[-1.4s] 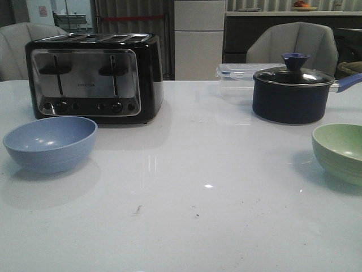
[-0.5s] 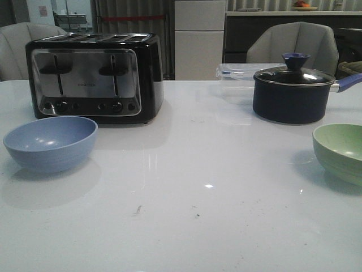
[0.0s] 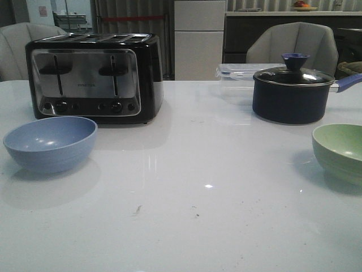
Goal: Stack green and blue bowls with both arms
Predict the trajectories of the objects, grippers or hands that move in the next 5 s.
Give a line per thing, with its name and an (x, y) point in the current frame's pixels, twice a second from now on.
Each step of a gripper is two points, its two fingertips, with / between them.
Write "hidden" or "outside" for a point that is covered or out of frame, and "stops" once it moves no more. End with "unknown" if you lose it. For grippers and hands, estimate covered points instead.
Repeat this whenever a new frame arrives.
green bowl: (359, 154) (359, 154) (359, 154) (359, 154) (360, 154) (359, 151) (288, 137) (196, 151) (185, 178) (184, 182) (184, 182)
robot's right gripper: outside outside outside outside outside outside (332, 102)/(345, 102) (226, 137)/(237, 135) (208, 163)/(229, 161) (236, 89)/(263, 84) (297, 99)/(326, 92)

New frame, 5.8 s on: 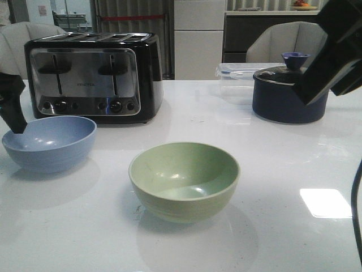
blue bowl: (50, 144) (45, 144) (49, 137) (87, 105) (150, 113) (188, 152) (184, 167) stops
robot's left gripper: outside/(17, 135) outside/(12, 144) (2, 151)/(11, 150) (29, 102)/(36, 101) (125, 92)/(132, 92) (150, 139)/(157, 140) (138, 144)/(158, 149) (82, 50)/(104, 52) outside outside outside
robot's right gripper: (298, 100)/(327, 93) (298, 100)/(327, 93) (298, 100)/(327, 93) (298, 100)/(327, 93) (298, 100)/(327, 93) (298, 100)/(327, 93) (298, 100)/(327, 93) (296, 97)/(325, 90) (310, 88)/(339, 81) outside outside

